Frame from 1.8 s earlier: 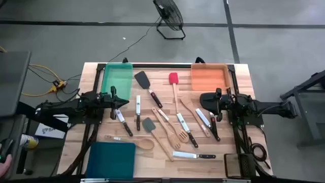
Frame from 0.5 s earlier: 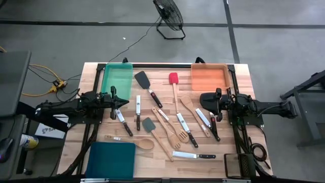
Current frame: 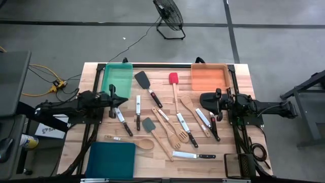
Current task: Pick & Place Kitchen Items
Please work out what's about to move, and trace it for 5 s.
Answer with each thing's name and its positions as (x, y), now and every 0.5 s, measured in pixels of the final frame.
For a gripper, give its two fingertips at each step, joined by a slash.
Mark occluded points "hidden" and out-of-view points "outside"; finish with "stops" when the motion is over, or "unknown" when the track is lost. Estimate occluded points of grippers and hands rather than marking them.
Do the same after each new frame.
robot's right gripper: (203, 106)/(202, 100) (203, 98)/(204, 96) (207, 90)/(209, 88) (204, 88)/(208, 86) (213, 103)/(218, 103) (211, 109)/(217, 108) (210, 112)/(218, 111) (209, 115)/(217, 114) (210, 115)/(218, 114) (211, 115)/(214, 115) (211, 114)/(213, 114)

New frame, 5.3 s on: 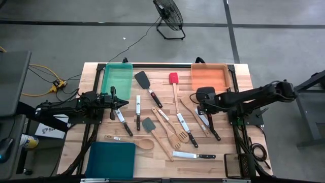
black round-headed spatula: (208, 106) (196, 98) (186, 89) (177, 88) (165, 86) (152, 82) (145, 79) stops
robot's left gripper: (129, 103)/(129, 103) (129, 103)/(129, 103) (129, 102)/(129, 102) (129, 98)/(129, 103) (131, 97)/(131, 105) (133, 97)/(133, 105) (132, 92)/(134, 102) (133, 88)/(136, 98) (144, 84)/(147, 93) (145, 88)/(146, 90) (145, 91)/(146, 92)
robot's right gripper: (206, 110)/(208, 110) (194, 101)/(196, 101) (182, 93)/(183, 92) (173, 93)/(174, 92) (164, 89)/(165, 88) (146, 86)/(147, 85) (140, 79)/(142, 78) (141, 77)/(143, 76) (143, 75)/(145, 75) (145, 75)/(147, 74) (143, 78)/(148, 76)

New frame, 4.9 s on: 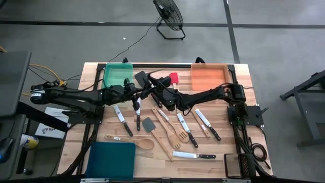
black round-headed spatula: (148, 81) (141, 74) (124, 69) (120, 68) (120, 67) (117, 73) (116, 74) (116, 74) (116, 79) stops
robot's left gripper: (145, 90)/(146, 92) (135, 84)/(136, 86) (117, 83)/(118, 84) (113, 84)/(115, 85) (111, 83)/(113, 84) (108, 88)/(109, 89) (106, 89)/(108, 90) (106, 90)/(108, 91) (106, 90)/(108, 91) (108, 83)/(111, 85) (111, 79)/(114, 80)
robot's right gripper: (144, 77)/(147, 76) (146, 82)/(152, 79) (151, 86)/(157, 83) (153, 87)/(159, 83) (160, 88)/(166, 85) (163, 85)/(170, 82) (163, 85)/(170, 82) (163, 86)/(169, 82) (163, 86)/(169, 82) (160, 88)/(166, 84) (165, 92)/(171, 88)

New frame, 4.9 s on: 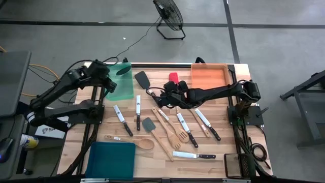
robot's left gripper: (109, 79)/(112, 80) (118, 79)/(119, 81) stops
robot's right gripper: (162, 90)/(168, 87) (169, 87)/(175, 85) (172, 84)/(178, 82) (173, 85)/(178, 83) (171, 87)/(176, 86) (174, 88)/(179, 86) (173, 90)/(178, 88) (174, 92)/(178, 90) (175, 93)/(177, 92) (175, 93)/(176, 92) (169, 86)/(170, 85)

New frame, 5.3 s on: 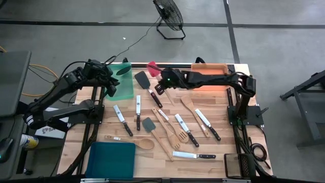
red spatula with wooden handle: (161, 82) (147, 77) (143, 75) (141, 77) (139, 80) (138, 79) (136, 78) (127, 74) (119, 76) (114, 76) (108, 71)
robot's left gripper: (119, 81)/(120, 83) (130, 88)/(130, 91) (136, 89)/(134, 96) (143, 88)/(143, 96) (148, 90)/(148, 97) (148, 93)/(148, 95) (143, 89)/(144, 90) (121, 83)/(122, 84) (107, 89)/(108, 90) (102, 88)/(104, 89) (93, 82)/(95, 83)
robot's right gripper: (159, 81)/(160, 80) (146, 78)/(147, 77) (141, 76)/(142, 74) (140, 79)/(140, 77) (139, 81)/(140, 79) (139, 79)/(140, 77) (142, 82)/(144, 74) (151, 81)/(155, 74) (154, 84)/(158, 77) (158, 86)/(163, 80) (159, 87)/(164, 81)

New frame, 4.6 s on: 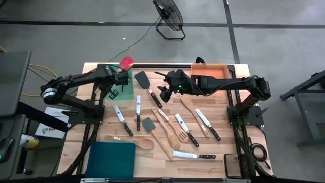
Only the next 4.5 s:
red spatula with wooden handle: (113, 75) (107, 70) (107, 71) (108, 73) (109, 74) (109, 74) (111, 75) stops
robot's left gripper: (101, 86)/(102, 87) (92, 82)/(94, 83) (92, 82)/(94, 83) (95, 84)/(98, 87) (98, 85)/(100, 87) (99, 86)/(99, 86) (112, 86)/(112, 86) (113, 76)/(113, 76) (109, 72)/(114, 76) (110, 76)/(115, 79)
robot's right gripper: (159, 87)/(164, 81) (159, 87)/(164, 81) (159, 87)/(164, 81) (159, 87)/(164, 81) (159, 87)/(164, 81) (160, 88)/(165, 81) (161, 89)/(165, 82) (164, 93)/(168, 87) (180, 94)/(184, 87) (202, 88)/(208, 80)

